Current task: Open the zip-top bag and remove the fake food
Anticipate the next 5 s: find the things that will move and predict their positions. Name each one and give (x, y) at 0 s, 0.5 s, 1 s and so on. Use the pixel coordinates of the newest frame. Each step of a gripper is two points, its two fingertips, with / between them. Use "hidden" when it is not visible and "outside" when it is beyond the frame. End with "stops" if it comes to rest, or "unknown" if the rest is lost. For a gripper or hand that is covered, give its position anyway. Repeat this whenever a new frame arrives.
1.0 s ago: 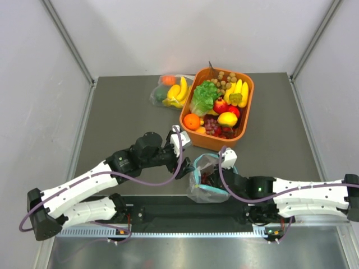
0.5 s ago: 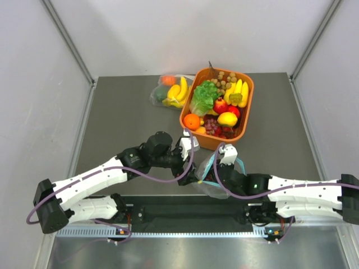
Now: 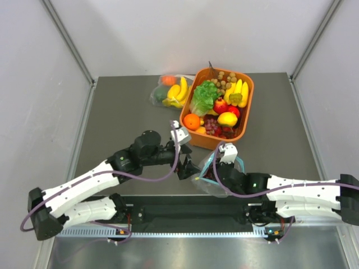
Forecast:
clear zip-top bag with blue seal: (218, 175) (218, 173) (219, 170) (217, 168) (214, 173) (214, 173) (212, 171) (191, 156) (172, 143) (170, 138) (171, 136)
dark red grape bunch: (216, 176) (217, 174) (218, 171) (218, 169) (212, 171) (210, 169) (220, 151) (227, 121) (215, 117) (211, 120) (211, 124)
robot's left gripper: (192, 152)/(201, 170) (196, 160)/(204, 177) (199, 172)/(199, 173) (197, 169)/(198, 170) (192, 162)/(192, 163) (191, 164)/(192, 165) (188, 161)/(189, 162) (169, 145)/(170, 145) (148, 131)/(150, 131) (146, 130)/(147, 130) (140, 128)/(155, 132)
robot's right gripper: (211, 168)/(212, 168) (212, 167)/(213, 167) (215, 161)/(215, 161) (222, 158)/(222, 158) (216, 166)/(217, 166) (215, 160)/(215, 160) (225, 142)/(225, 142) (233, 106)/(233, 106) (219, 102)/(219, 102) (212, 111)/(212, 111) (213, 113)/(226, 112)

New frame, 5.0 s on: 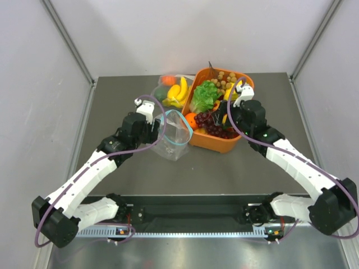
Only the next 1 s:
clear zip-top bag with blue seal: (171, 136) (163, 144) (153, 169)
robot's right gripper: (213, 113)/(227, 111) (224, 120)/(243, 116) (238, 132)/(258, 129)

